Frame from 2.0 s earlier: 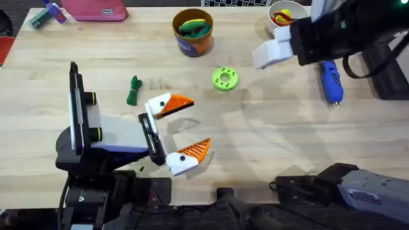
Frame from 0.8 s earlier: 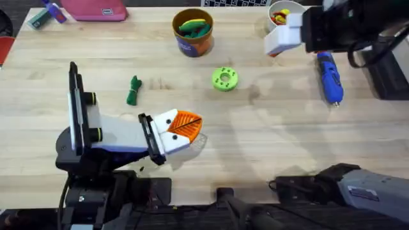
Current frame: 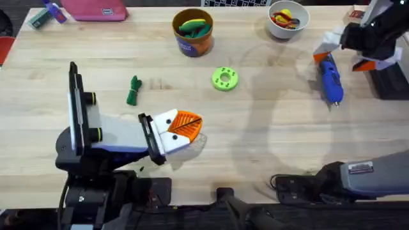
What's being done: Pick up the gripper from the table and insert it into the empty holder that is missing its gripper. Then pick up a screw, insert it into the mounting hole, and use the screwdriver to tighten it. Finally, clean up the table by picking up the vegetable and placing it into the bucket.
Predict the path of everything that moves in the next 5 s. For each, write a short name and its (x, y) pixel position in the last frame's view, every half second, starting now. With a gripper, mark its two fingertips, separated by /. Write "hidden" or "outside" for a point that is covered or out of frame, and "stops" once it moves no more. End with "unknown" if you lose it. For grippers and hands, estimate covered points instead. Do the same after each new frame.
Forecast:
blue electric screwdriver: (330, 78) (330, 78) (330, 78) (329, 77) (328, 73) (352, 11) (276, 0) (215, 8) (165, 43) (132, 59) (127, 63)
right gripper: (316, 62)/(353, 70) (316, 63)/(351, 69) (308, 68)/(340, 74) (316, 69)/(338, 75) (319, 68)/(337, 75) outside outside outside (149, 34)/(161, 18) (128, 75)/(135, 48) (122, 83)/(130, 54)

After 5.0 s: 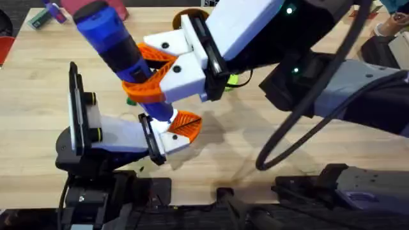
blue electric screwdriver: (127, 63) (125, 66) (127, 65) (128, 66) (129, 67) (129, 67) (131, 67) (133, 59) (131, 24) (166, 36) (224, 13)
right gripper: (122, 83)/(130, 54) (121, 87)/(128, 56) (123, 85)/(130, 55) (124, 86)/(130, 56) (124, 87)/(131, 57) (125, 87)/(131, 57) (126, 87)/(133, 57) (125, 76)/(133, 46) (100, 21)/(115, 0) (145, 27)/(157, 8) (202, 2)/(219, 0)

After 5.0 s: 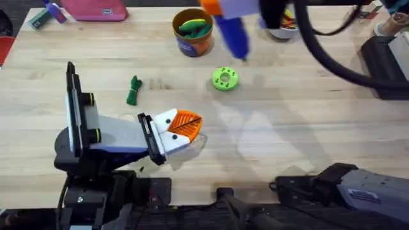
blue electric screwdriver: (224, 13) (291, 51) (289, 68) (288, 72) stops
left gripper: (201, 116)/(202, 118) (200, 115)/(201, 117) (200, 115)/(201, 117) (200, 115)/(201, 117) (190, 108)/(197, 114) (174, 97)/(192, 108) (157, 86)/(187, 102) (120, 83)/(156, 92) (93, 81)/(134, 85) (108, 86)/(142, 91) (121, 89)/(143, 93)
right gripper: (202, 2)/(219, 0) (273, 61)/(283, 37) (275, 75)/(281, 60) (276, 83)/(283, 62) (273, 77)/(289, 57) (268, 60)/(299, 46) (263, 44)/(309, 36) (264, 64)/(310, 60) (265, 79)/(311, 79) stops

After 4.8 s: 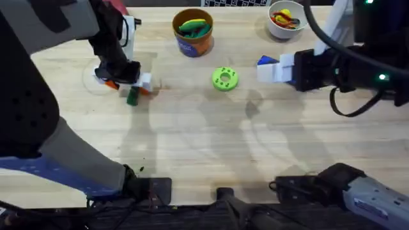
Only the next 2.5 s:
green toy vegetable bundle: (134, 91) (129, 90) (142, 26) (163, 25) (184, 25) (200, 24)
left gripper: (117, 89)/(148, 94) (127, 89)/(135, 92) (141, 23)/(148, 25) (155, 20)/(169, 24) (170, 18)/(190, 22) (181, 15)/(207, 21)

